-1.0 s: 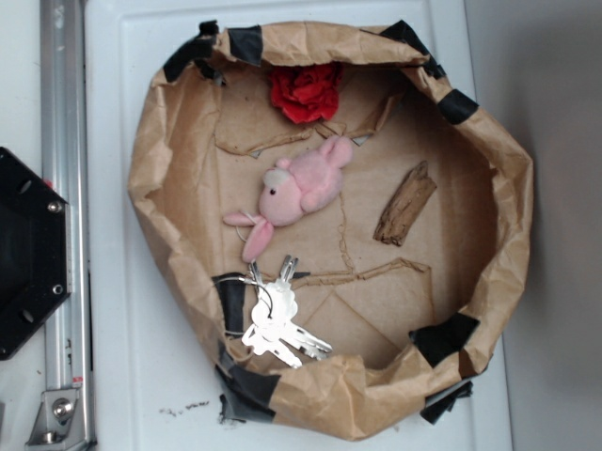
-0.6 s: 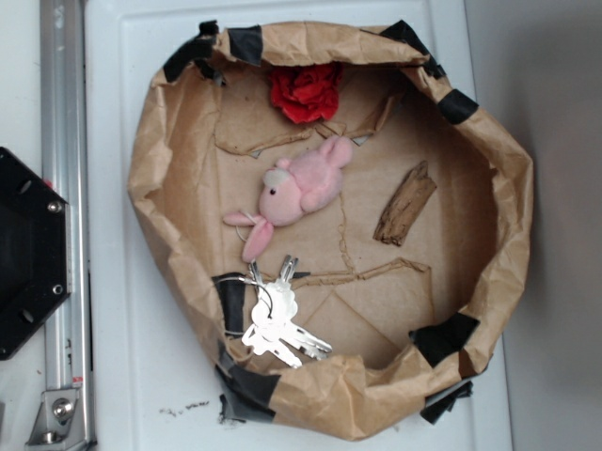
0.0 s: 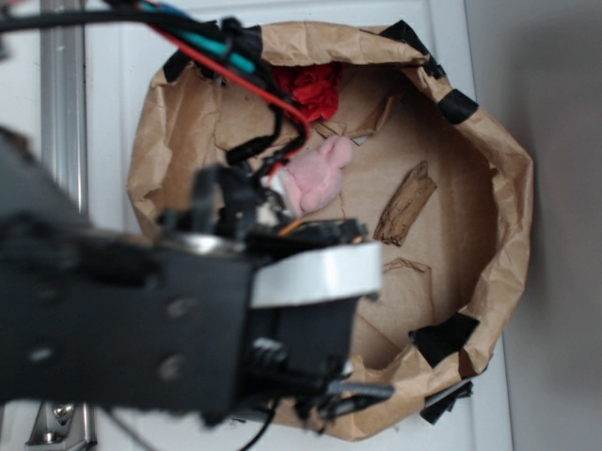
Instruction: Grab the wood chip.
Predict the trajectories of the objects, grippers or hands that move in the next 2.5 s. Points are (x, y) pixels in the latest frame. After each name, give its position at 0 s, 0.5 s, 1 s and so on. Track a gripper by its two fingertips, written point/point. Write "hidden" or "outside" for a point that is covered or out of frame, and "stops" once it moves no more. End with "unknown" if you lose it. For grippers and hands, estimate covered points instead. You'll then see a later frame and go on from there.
black robot gripper: (277, 362)/(252, 197) (361, 276)/(326, 141) (417, 256)/(381, 141) (413, 247)/(386, 151) (397, 214)/(388, 180) (399, 186)/(392, 151)

